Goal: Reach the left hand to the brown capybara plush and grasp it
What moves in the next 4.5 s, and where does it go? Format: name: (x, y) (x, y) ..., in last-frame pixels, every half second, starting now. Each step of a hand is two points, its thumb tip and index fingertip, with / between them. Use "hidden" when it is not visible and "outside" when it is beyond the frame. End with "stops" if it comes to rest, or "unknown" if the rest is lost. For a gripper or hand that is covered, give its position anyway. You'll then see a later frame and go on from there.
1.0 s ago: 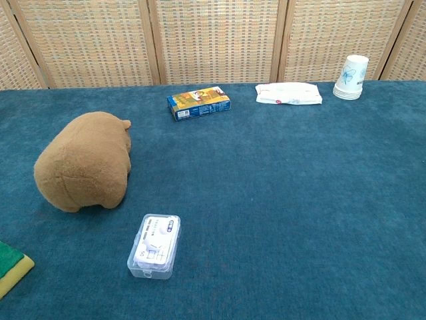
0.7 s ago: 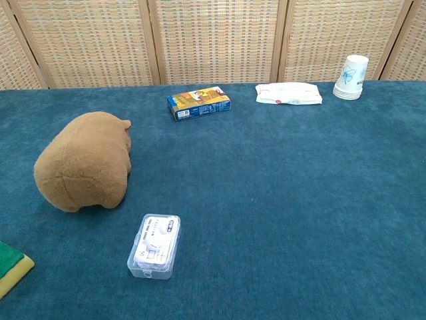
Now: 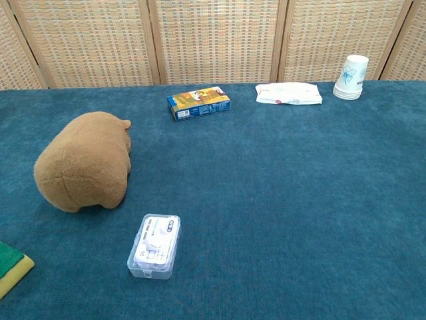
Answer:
brown capybara plush: (85, 162) (85, 162) (85, 162) (85, 162) (85, 162) (85, 162) (85, 162) (90, 162) (97, 160) (95, 160)
left robot hand: outside outside outside (0, 95)/(9, 87) (41, 111)/(50, 105) (64, 122)/(71, 117) (66, 135)/(78, 119) (73, 135)/(85, 119) (82, 129)/(92, 117) (84, 125)/(92, 116)

